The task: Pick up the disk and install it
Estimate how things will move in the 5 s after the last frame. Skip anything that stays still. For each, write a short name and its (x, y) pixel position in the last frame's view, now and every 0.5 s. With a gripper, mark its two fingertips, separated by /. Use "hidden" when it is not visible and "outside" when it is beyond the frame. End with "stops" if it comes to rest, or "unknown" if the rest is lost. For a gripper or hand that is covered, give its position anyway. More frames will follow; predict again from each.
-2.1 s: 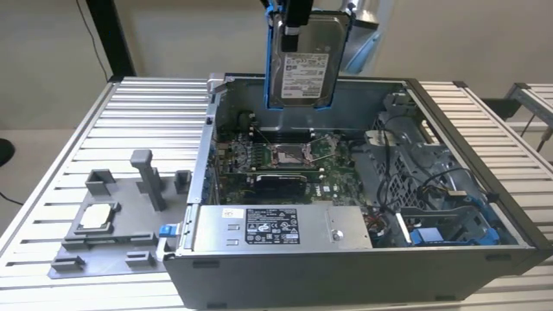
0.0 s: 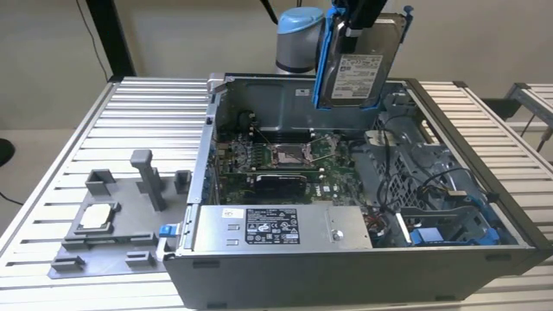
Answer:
hard disk in blue caddy: (359, 59) (372, 60) (384, 60) (395, 60) (402, 61) (408, 62) (410, 64) (413, 66) (415, 68) stops
black two-finger gripper: (347, 52)/(346, 45) (361, 53)/(358, 46) (373, 54)/(370, 46) (385, 54)/(381, 47) (393, 54)/(389, 47) (398, 55)/(394, 47) (401, 57)/(396, 49) (403, 59)/(398, 51) (405, 61)/(401, 53) (407, 63)/(402, 55) (408, 64)/(403, 56)

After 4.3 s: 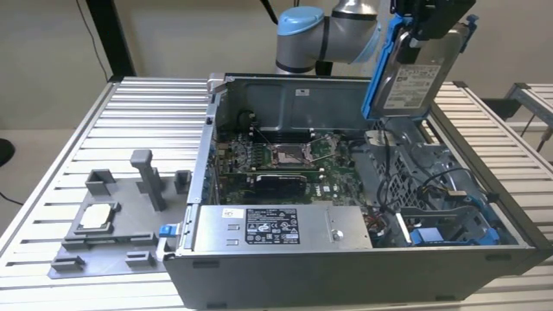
hard disk in blue caddy: (416, 69) (418, 70) (419, 71) (422, 73) (425, 75) (430, 80) (436, 86) (442, 92) (448, 98) (455, 104) (459, 108)
black two-finger gripper: (406, 62)/(402, 54) (408, 64)/(403, 56) (409, 65)/(404, 57) (411, 67)/(407, 60) (414, 69)/(409, 61) (420, 74)/(414, 66) (426, 81)/(421, 73) (433, 88)/(427, 79) (439, 95)/(433, 85) (446, 101)/(440, 91) (450, 106)/(444, 96)

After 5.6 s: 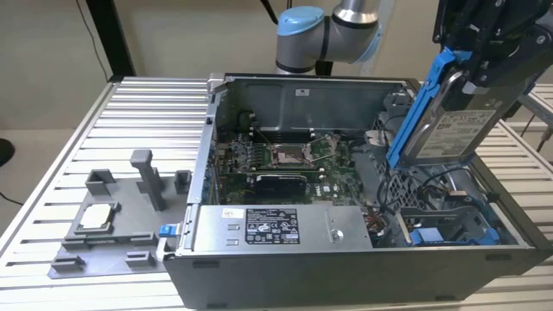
hard disk in blue caddy: (462, 111) (462, 111) (465, 114) (469, 117) (477, 128) (484, 137) (490, 146) (495, 155) (499, 159) (496, 162) (492, 168)
black two-finger gripper: (454, 110)/(448, 100) (454, 110)/(448, 100) (456, 112)/(450, 102) (461, 117)/(454, 106) (470, 128)/(462, 117) (478, 138)/(470, 127) (485, 147)/(477, 136) (492, 156)/(483, 144) (493, 160)/(485, 148) (491, 163)/(482, 151) (487, 169)/(479, 157)

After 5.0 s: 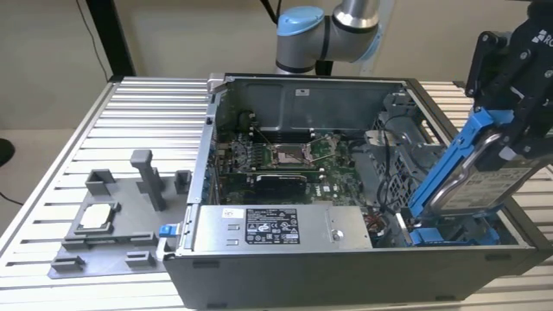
hard disk in blue caddy: (492, 168) (488, 173) (486, 176) (483, 180) (481, 183) (478, 187) (475, 190) (471, 195) (465, 201) (456, 213) (456, 213)
black two-finger gripper: (487, 169)/(479, 157) (483, 175)/(475, 162) (481, 179)/(473, 167) (478, 183)/(470, 171) (475, 186)/(467, 175) (472, 190)/(464, 178) (469, 193)/(461, 182) (465, 198)/(458, 187) (463, 201)/(453, 185) (464, 204)/(446, 174) (465, 203)/(446, 172)

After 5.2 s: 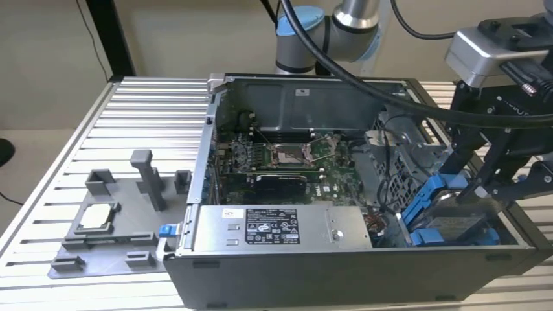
hard disk in blue caddy: (456, 213) (456, 213) (456, 213) (455, 213) (454, 214) (451, 217) (444, 225) (437, 234) (431, 241) stops

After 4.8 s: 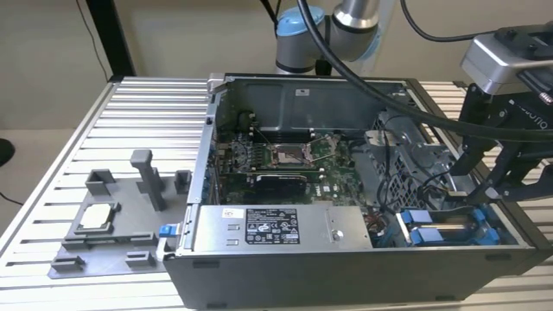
black two-finger gripper: (473, 202)/(456, 174) (473, 203)/(456, 174) (475, 205)/(458, 176) (480, 208)/(463, 181) (480, 209)/(463, 182) (478, 208)/(461, 182) (475, 207)/(459, 182) (471, 206)/(456, 180) (467, 204)/(453, 179) (464, 204)/(450, 179) (463, 205)/(448, 180)

